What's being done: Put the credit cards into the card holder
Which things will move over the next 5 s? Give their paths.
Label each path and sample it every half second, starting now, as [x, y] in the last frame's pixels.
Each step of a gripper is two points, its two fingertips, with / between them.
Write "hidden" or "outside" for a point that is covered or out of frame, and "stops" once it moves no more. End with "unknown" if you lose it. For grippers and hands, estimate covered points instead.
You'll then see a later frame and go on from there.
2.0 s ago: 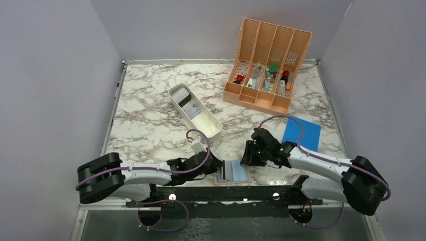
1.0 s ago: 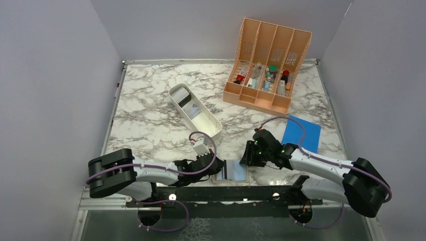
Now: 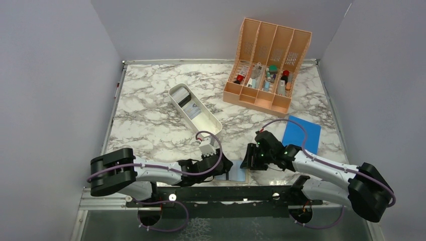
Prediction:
robot's left gripper: [225, 164]/[232, 163] [226, 165]/[233, 164] [225, 166]/[235, 165] [231, 167]/[240, 166] [230, 166]/[239, 165] [220, 165]/[224, 165] [211, 168]/[214, 168] [212, 167]/[215, 168] [214, 167]/[218, 167] stops
robot's right gripper: [241, 167]/[249, 168] [241, 168]/[248, 169] [241, 168]/[248, 169] [240, 167]/[247, 169] [241, 168]/[249, 169] [239, 166]/[246, 167] [238, 166]/[244, 168] [236, 166]/[242, 168] [235, 165]/[240, 166] [232, 165]/[237, 166] [232, 165]/[235, 166]

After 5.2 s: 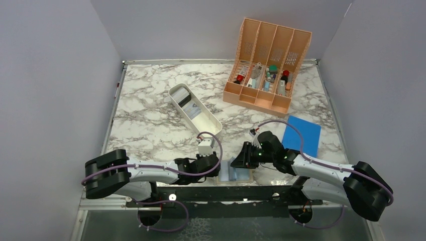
robot's left gripper: [216, 167]/[219, 168] [217, 167]/[220, 168] [217, 167]/[220, 168] [219, 168]/[222, 168] [220, 168]/[223, 169] [211, 169]/[214, 169] [204, 165]/[207, 165] [203, 165]/[206, 165] [203, 165]/[206, 165] [209, 165]/[211, 165] [222, 163]/[224, 163]
robot's right gripper: [231, 165]/[235, 166] [230, 165]/[233, 165] [229, 165]/[232, 165] [229, 165]/[232, 166] [230, 163]/[237, 164] [227, 169]/[236, 169] [223, 168]/[233, 168] [221, 168]/[234, 167] [226, 166]/[231, 166] [229, 168]/[231, 168] [231, 168]/[233, 168]

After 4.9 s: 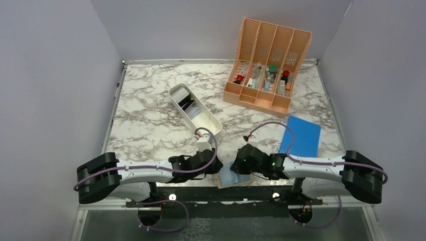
robot's left gripper: [220, 164]/[222, 164] [228, 163]/[229, 163] [230, 164]/[231, 164] [235, 163]/[236, 163] [243, 166]/[245, 166] [244, 164]/[247, 164] [225, 130]/[231, 131] [193, 92]/[200, 95] [186, 98]/[192, 102] stops
robot's right gripper: [231, 168]/[233, 168] [231, 168]/[233, 168] [232, 168]/[234, 168] [235, 166]/[244, 166] [241, 160]/[252, 161] [241, 161]/[249, 161] [236, 158]/[243, 158] [237, 163]/[245, 162] [237, 162]/[244, 161] stops

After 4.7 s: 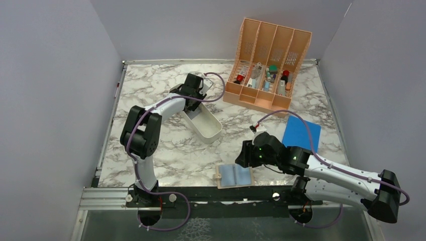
robot's left gripper: [188, 101]/[193, 105] [184, 97]/[192, 103] [180, 95]/[188, 101] [178, 92]/[186, 99] [177, 91]/[188, 102] [175, 90]/[186, 101] [176, 91]/[183, 98] [177, 92]/[182, 97] stops

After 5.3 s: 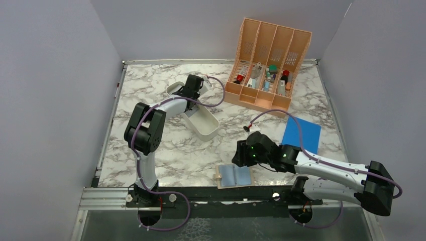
black card: hidden hidden hidden hidden [203, 125] [213, 143] [226, 168] [229, 171] [231, 174] stops
robot's left gripper: [180, 95]/[181, 96] [181, 95]/[181, 96] [182, 94]/[182, 94] [185, 86]/[185, 86] [198, 103]/[198, 103] [214, 147]/[214, 147] [224, 166]/[224, 166] [227, 170]/[227, 170] [229, 171]/[229, 171] stops
robot's right gripper: [233, 160]/[240, 158] [232, 160]/[240, 158] [232, 160]/[239, 159] [232, 160]/[239, 159] [235, 163]/[243, 163] [240, 168]/[247, 167] [246, 171]/[252, 171] stops

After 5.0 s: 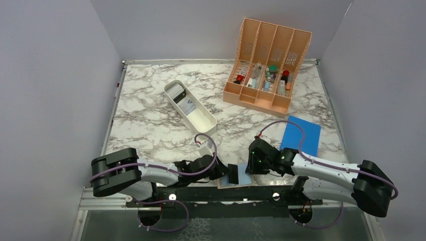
black card: [233, 174] [235, 174] [236, 174] [236, 174] [236, 174] [238, 174] [239, 175] [241, 176] stops
robot's left gripper: [230, 170]/[230, 170] [233, 170]/[233, 170] [233, 171]/[235, 171] [232, 172]/[236, 171] [232, 170]/[236, 170] [232, 171]/[236, 171] [233, 171]/[237, 170] [236, 172]/[240, 172] [238, 173]/[242, 173] [234, 171]/[239, 170] [221, 169]/[228, 169]

